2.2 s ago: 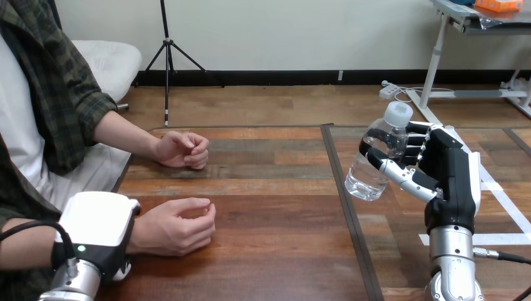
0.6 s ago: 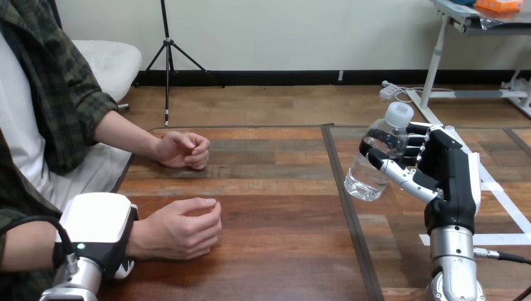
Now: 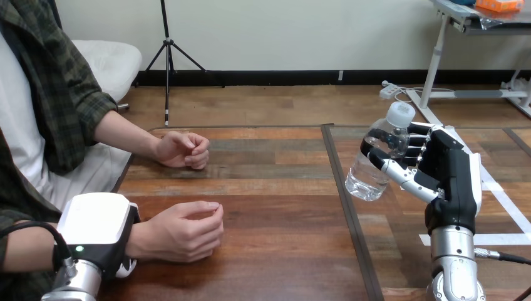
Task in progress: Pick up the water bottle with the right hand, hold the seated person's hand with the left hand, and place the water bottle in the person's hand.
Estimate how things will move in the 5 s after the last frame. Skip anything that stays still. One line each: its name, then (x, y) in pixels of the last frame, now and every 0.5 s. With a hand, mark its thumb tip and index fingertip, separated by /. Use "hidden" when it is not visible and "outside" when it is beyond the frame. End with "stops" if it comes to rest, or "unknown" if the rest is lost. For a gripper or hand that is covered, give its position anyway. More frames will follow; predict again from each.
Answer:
left robot hand: (135, 262)/(136, 215) (138, 259)/(137, 214) (141, 257)/(139, 212) (145, 256)/(141, 212) (149, 255)/(144, 211) (153, 253)/(146, 210) (156, 253)/(148, 209) (159, 254)/(151, 208) stops
right robot hand: (363, 146)/(379, 131) (364, 147)/(380, 132) (364, 147)/(380, 132) (363, 147)/(380, 132) (362, 147)/(378, 132) (360, 147)/(377, 131) (358, 144)/(375, 128) (356, 143)/(374, 126) stops
human hand on the right: (218, 205)/(221, 206) (217, 199)/(219, 201) (216, 194)/(218, 195) (217, 195)/(220, 197) (218, 196)/(220, 197) (218, 193)/(221, 194) (219, 192)/(221, 193) (219, 190)/(222, 191) (219, 187)/(222, 188) stops

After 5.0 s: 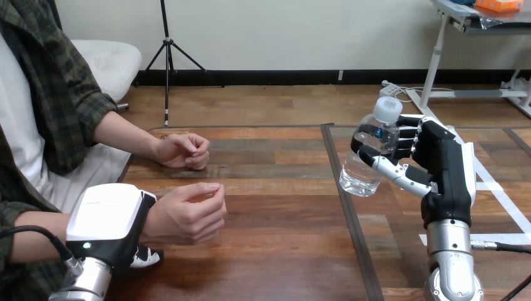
left robot hand: (163, 254)/(153, 207) (164, 252)/(154, 206) (164, 251)/(154, 205) (165, 251)/(155, 204) (166, 250)/(156, 203) (167, 250)/(156, 203) (168, 249)/(158, 202) (170, 249)/(160, 201) stops
human hand on the right: (220, 185)/(222, 187) (221, 185)/(224, 186) (222, 185)/(224, 186) (221, 184)/(224, 185) (221, 183)/(223, 185) (221, 182)/(224, 184) (223, 180)/(226, 182) (225, 178)/(229, 180) (229, 178)/(232, 180) (235, 183)/(239, 184) (237, 182)/(241, 183)

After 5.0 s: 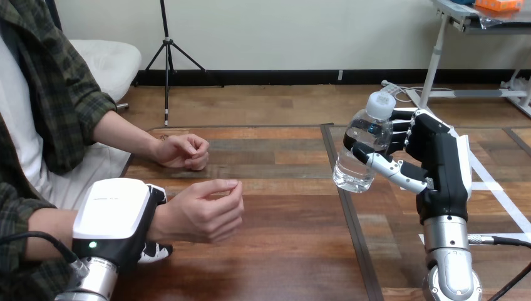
left robot hand: (172, 249)/(163, 201) (169, 247)/(160, 200) (171, 246)/(161, 199) (173, 246)/(162, 198) (174, 244)/(162, 197) (175, 241)/(162, 196) (176, 238)/(162, 194) stops
human hand on the right: (237, 182)/(241, 183) (238, 179)/(241, 180) (240, 178)/(243, 180) (242, 177)/(245, 179) (242, 175)/(245, 177) (241, 174)/(244, 175) stops

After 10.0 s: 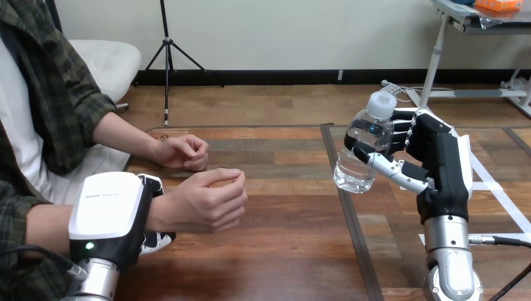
clear plastic water bottle: (365, 144) (365, 144) (365, 144) (364, 142) (358, 141) (339, 143) (321, 144) (307, 145) (298, 149) (290, 154) (282, 162)
left robot hand: (175, 235)/(160, 193) (178, 235)/(163, 193) (178, 235)/(163, 193) (177, 236)/(162, 193) (177, 236)/(162, 193) (184, 234)/(169, 192) (191, 231)/(176, 190) (200, 228)/(184, 188) (211, 225)/(194, 186) (218, 226)/(202, 186) (220, 229)/(205, 189)
right robot hand: (347, 141)/(366, 120) (347, 141)/(366, 120) (347, 141)/(366, 120) (347, 141)/(365, 119) (339, 139)/(358, 116) (321, 141)/(342, 118) (302, 144)/(325, 119) (287, 148)/(312, 120) (278, 154)/(302, 123) (269, 164)/(293, 128) (262, 176)/(286, 137)
human hand on the right: (240, 172)/(243, 174) (246, 175)/(251, 181) (245, 175)/(253, 182) (243, 174)/(251, 180) (242, 172)/(251, 177) (245, 163)/(268, 188) (249, 155)/(286, 199) (252, 143)/(303, 200) (260, 133)/(313, 192) (269, 135)/(314, 193) (266, 150)/(304, 199)

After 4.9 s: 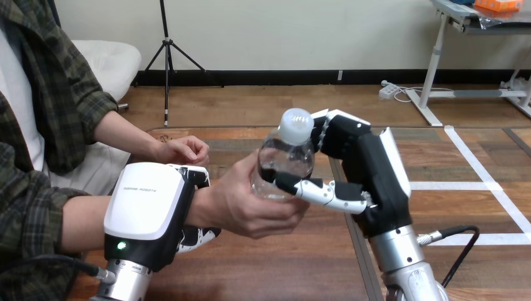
clear plastic water bottle: (284, 160) (277, 170) (273, 178) (270, 183) (268, 186) (268, 187) (267, 188) (263, 193) (258, 200) (248, 191) (241, 166)
left robot hand: (220, 229)/(205, 189) (219, 232)/(205, 191) (217, 237)/(205, 194) (216, 239)/(204, 197) (215, 239)/(204, 198) (215, 241)/(204, 199) (214, 242)/(204, 200) (213, 246)/(204, 202) (212, 252)/(203, 205) (218, 254)/(202, 175) (226, 250)/(202, 153)
right robot hand: (263, 174)/(287, 136) (256, 185)/(280, 145) (251, 195)/(276, 151) (249, 202)/(273, 156) (248, 206)/(272, 158) (247, 207)/(271, 160) (246, 208)/(270, 161) (243, 213)/(266, 163) (239, 220)/(260, 166) (247, 230)/(250, 144) (236, 245)/(255, 124)
human hand on the right: (267, 148)/(305, 198) (263, 158)/(299, 205) (259, 163)/(295, 212) (256, 167)/(291, 217) (254, 168)/(290, 219) (253, 170)/(289, 220) (253, 171)/(288, 222) (248, 175)/(285, 225) (241, 181)/(280, 229) (230, 173)/(272, 218) (220, 165)/(270, 190)

